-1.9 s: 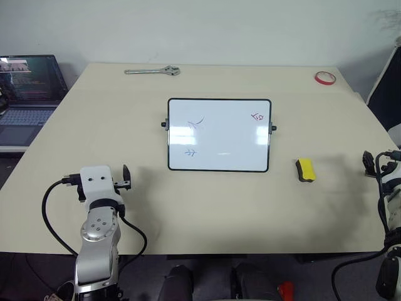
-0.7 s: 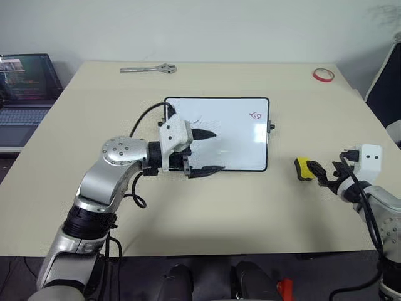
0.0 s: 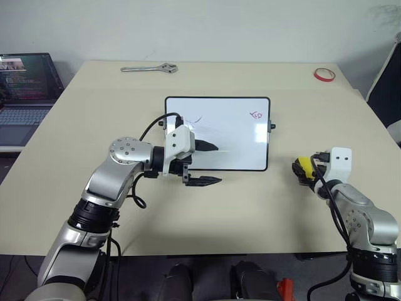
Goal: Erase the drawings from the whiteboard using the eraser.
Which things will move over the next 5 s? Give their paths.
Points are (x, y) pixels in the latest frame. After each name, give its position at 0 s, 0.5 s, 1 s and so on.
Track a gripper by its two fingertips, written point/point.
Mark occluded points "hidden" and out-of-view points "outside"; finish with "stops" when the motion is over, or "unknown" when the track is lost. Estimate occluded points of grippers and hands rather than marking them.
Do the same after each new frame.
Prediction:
yellow and black eraser: (305, 169) (307, 169) (279, 143) (258, 120) (254, 115) (257, 119) (259, 121) (259, 130) (263, 131) (263, 156) (234, 139)
left gripper: (219, 149)/(222, 180) (215, 151)/(219, 181) (207, 140)/(216, 167) (202, 135)/(215, 161) (201, 137)/(214, 163) (202, 136)/(214, 160) (201, 131)/(214, 156) (201, 132)/(214, 157) (174, 134)/(192, 154) (137, 158)/(161, 171) (127, 152)/(153, 164)
right gripper: (293, 163)/(318, 157) (297, 161)/(314, 158) (268, 137)/(282, 133) (248, 117)/(262, 111) (245, 113)/(259, 108) (248, 118)/(262, 112) (250, 120)/(264, 115) (251, 129)/(264, 123) (249, 128)/(264, 121) (247, 151)/(262, 146) (220, 136)/(234, 129)

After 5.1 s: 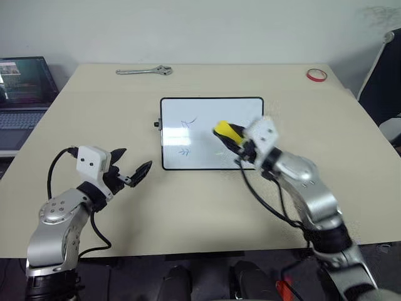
yellow and black eraser: (227, 133) (198, 120) (201, 118) (200, 120) (192, 127) (185, 134) (182, 135) (192, 121) (194, 128) (223, 131) (243, 162)
left gripper: (127, 149)/(152, 161) (143, 142)/(164, 159) (148, 149)/(167, 166) (151, 152)/(169, 170) (150, 152)/(168, 170) (148, 152)/(167, 171) (147, 153)/(165, 171) (145, 154)/(164, 171) (143, 153)/(164, 170) (126, 153)/(149, 168) (122, 154)/(145, 170)
right gripper: (213, 130)/(227, 123) (189, 121)/(200, 111) (193, 120)/(203, 110) (192, 122)/(201, 113) (184, 130)/(192, 119) (177, 137)/(184, 125) (174, 138)/(180, 127) (185, 124)/(191, 114) (186, 132)/(191, 120) (210, 132)/(223, 123) (227, 162)/(239, 152)

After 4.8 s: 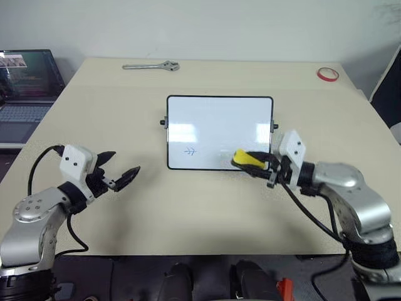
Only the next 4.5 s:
yellow and black eraser: (248, 161) (236, 162) (211, 150) (191, 149) (190, 157) (203, 155) (233, 119) (308, 158) (304, 161) (299, 164)
left gripper: (116, 152)/(140, 166) (131, 158)/(152, 175) (142, 163)/(160, 182) (142, 167)/(159, 186) (145, 162)/(162, 182) (150, 157)/(168, 177) (172, 142)/(189, 165) (234, 147)/(239, 177) (212, 147)/(224, 171) (191, 147)/(209, 165)
right gripper: (231, 162)/(244, 152) (220, 163)/(232, 153) (199, 153)/(208, 141) (183, 154)/(184, 142) (182, 164)/(182, 151) (195, 160)/(197, 148) (222, 120)/(231, 108) (296, 152)/(312, 149) (289, 153)/(310, 148) (282, 155)/(307, 147)

